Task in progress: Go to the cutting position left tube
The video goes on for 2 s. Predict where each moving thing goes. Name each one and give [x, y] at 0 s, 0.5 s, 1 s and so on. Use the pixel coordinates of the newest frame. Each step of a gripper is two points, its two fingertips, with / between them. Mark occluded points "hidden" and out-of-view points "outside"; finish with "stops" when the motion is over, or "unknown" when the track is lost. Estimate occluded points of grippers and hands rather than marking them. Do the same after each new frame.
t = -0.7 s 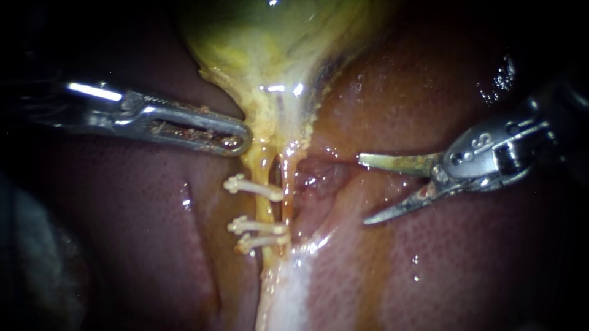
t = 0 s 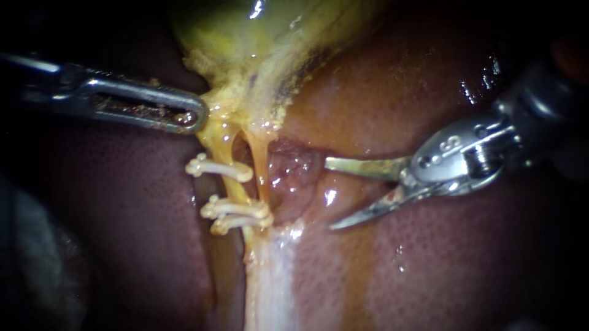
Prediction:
right gripper: [325, 163]/[329, 228] [255, 173]/[250, 234] [231, 175]/[227, 232] [207, 178]/[203, 231] [188, 180]/[184, 229]

